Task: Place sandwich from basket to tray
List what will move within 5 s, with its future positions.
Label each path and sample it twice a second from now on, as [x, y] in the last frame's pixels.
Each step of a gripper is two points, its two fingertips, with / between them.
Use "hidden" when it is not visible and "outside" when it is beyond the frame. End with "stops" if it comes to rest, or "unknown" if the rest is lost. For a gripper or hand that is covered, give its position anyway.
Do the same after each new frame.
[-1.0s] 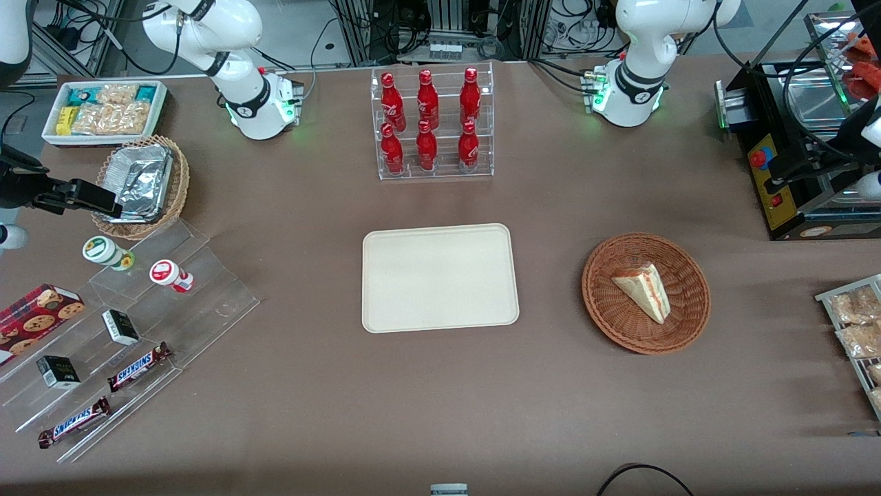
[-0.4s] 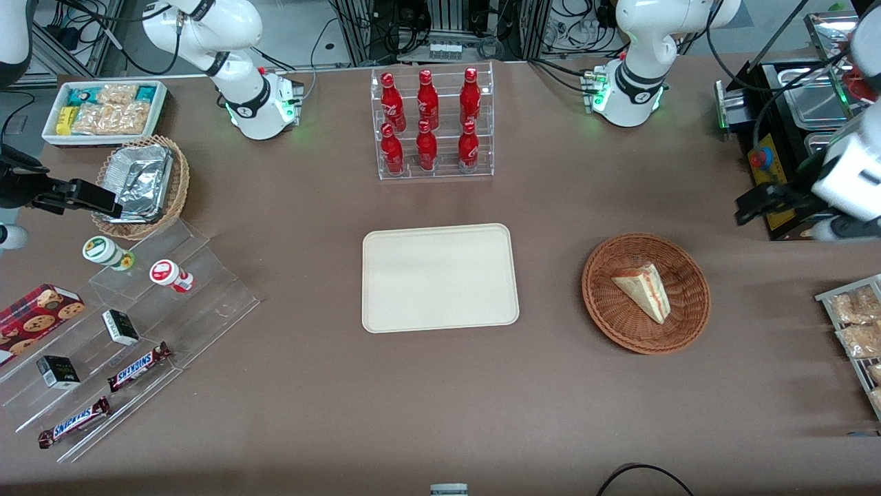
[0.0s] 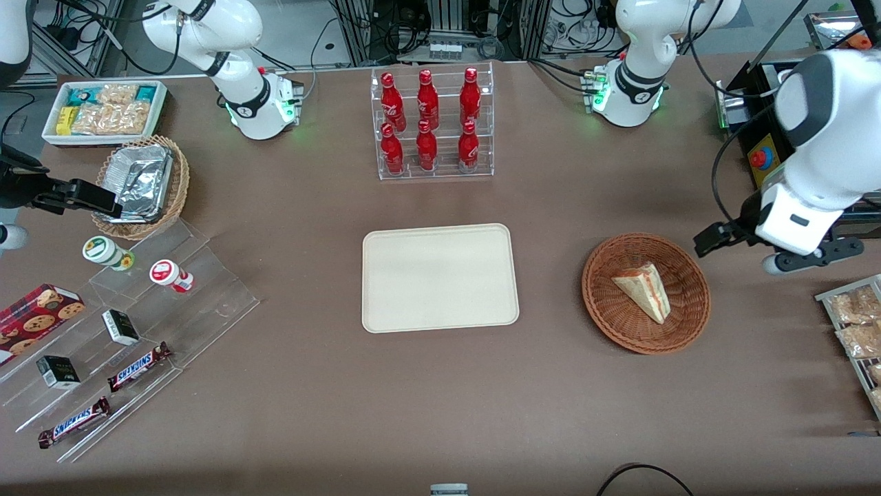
triangular sandwich: [643, 291] [643, 291] [643, 291] [643, 291] [643, 291] [646, 293] [657, 290] [629, 275] [552, 268] [490, 270] [450, 277]
gripper: [699, 254]/[744, 242] [667, 272]/[699, 252] [644, 275]/[672, 255] [636, 282]/[663, 263] [632, 287]/[657, 269] [639, 286]/[648, 280] [665, 276]/[670, 273] [625, 255]/[631, 253] [545, 242]/[551, 242] [485, 246]/[491, 246] [444, 258]/[450, 258]

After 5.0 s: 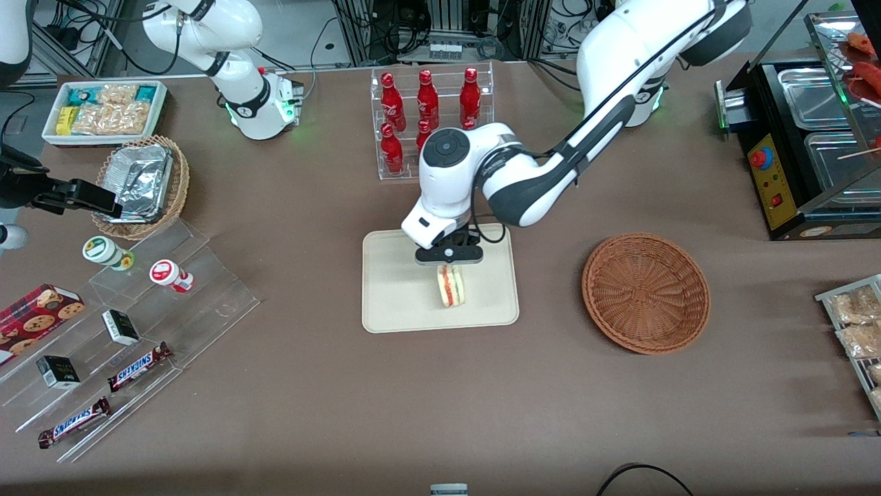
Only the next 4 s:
gripper: [445, 258]/[451, 258] [433, 265]/[439, 265] [426, 266]/[439, 266] [418, 270]/[455, 269] [445, 271]/[487, 261] [521, 258]/[567, 242] [614, 239]/[666, 228] [702, 215]/[759, 211] [739, 203]/[798, 199]

